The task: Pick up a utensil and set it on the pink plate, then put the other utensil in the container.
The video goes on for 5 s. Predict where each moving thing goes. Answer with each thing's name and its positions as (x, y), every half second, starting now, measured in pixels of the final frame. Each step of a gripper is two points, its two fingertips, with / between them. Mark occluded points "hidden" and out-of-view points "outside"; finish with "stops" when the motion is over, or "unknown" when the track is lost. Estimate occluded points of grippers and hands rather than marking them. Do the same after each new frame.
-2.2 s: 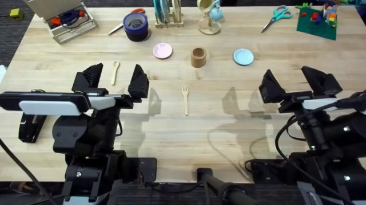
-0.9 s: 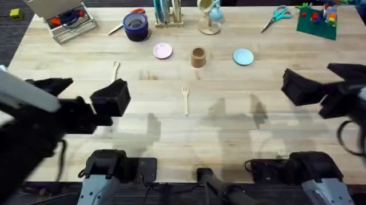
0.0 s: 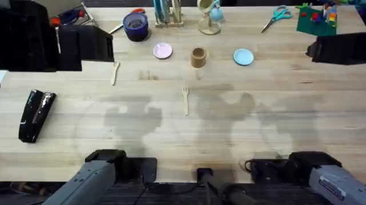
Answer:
wooden spoon: (115, 73) (115, 73) (115, 73) (115, 73) (115, 73) (114, 72) (117, 53) (136, 28) (151, 25) (155, 33) (159, 44)
left gripper: (86, 38)/(113, 39) (96, 48)/(124, 49) (94, 71)/(125, 71) (97, 75)/(126, 75) (105, 75)/(124, 75) (112, 73)/(117, 74) (114, 55)/(119, 56) (133, 29)/(138, 30) (148, 26)/(153, 27) (153, 34)/(157, 35) (157, 44)/(161, 46)

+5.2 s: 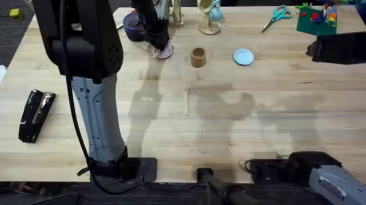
left gripper: (158, 48)/(162, 50) (158, 49)/(164, 51) (157, 49)/(165, 51) (150, 42)/(165, 46) (140, 33)/(165, 40) (138, 30)/(167, 38) (135, 46)/(165, 53) (124, 55)/(162, 68) (114, 63)/(158, 84) (112, 65)/(158, 87) (112, 65)/(158, 87)
right gripper: (306, 53)/(332, 50) (306, 53)/(332, 50) (306, 53)/(332, 50) (306, 53)/(332, 50) (306, 53)/(332, 50) (306, 53)/(332, 50) (304, 55)/(330, 52) (291, 63)/(320, 60) (279, 71)/(311, 69) (236, 72)/(271, 72) (198, 79)/(232, 78)

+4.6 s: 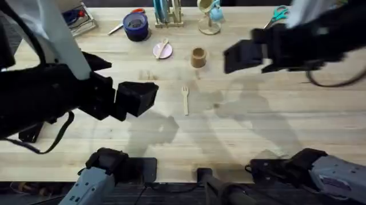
left gripper: (112, 65)/(158, 87) (112, 65)/(158, 87) (118, 66)/(161, 95) (123, 67)/(163, 102) stops
right gripper: (226, 72)/(262, 72) (190, 80)/(225, 79) (181, 85)/(214, 83) (173, 89)/(204, 87) (172, 94)/(203, 93) (171, 100)/(201, 99) (172, 100)/(201, 99) (172, 100)/(201, 99) (172, 101)/(201, 99) (172, 101)/(201, 100) (182, 100)/(192, 100)

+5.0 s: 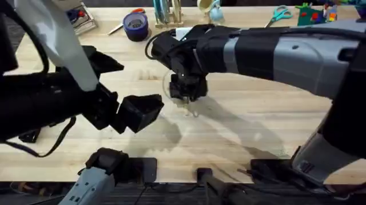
wooden fork: (185, 100) (187, 100) (198, 93) (213, 56) (224, 24) (231, 13) (230, 10) (217, 19) (211, 25) (207, 31) (205, 34)
left gripper: (124, 68)/(164, 103) (124, 68)/(164, 103) (124, 68)/(164, 103) (124, 76)/(162, 112) stops
right gripper: (182, 100)/(192, 100) (185, 100)/(190, 100) (196, 94)/(201, 94) (211, 61)/(216, 61) (222, 26)/(226, 26) (228, 11)/(232, 13) (227, 7)/(230, 9) (215, 17)/(216, 20) (210, 24)/(210, 27) (206, 30)/(206, 33) (205, 34)/(205, 36)

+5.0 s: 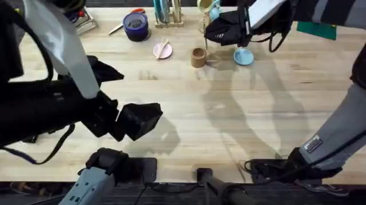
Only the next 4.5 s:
wooden fork: (205, 34) (198, 40) (197, 43) (197, 46) (195, 50) stops
right gripper: (205, 34)/(205, 36) (198, 39)/(198, 42) (197, 41)/(197, 44) (196, 44)/(196, 47) (195, 44)/(196, 52) (194, 38)/(196, 54) (195, 23)/(196, 47) (213, 13)/(209, 36) (253, 17)/(237, 40) (285, 39)/(262, 62)

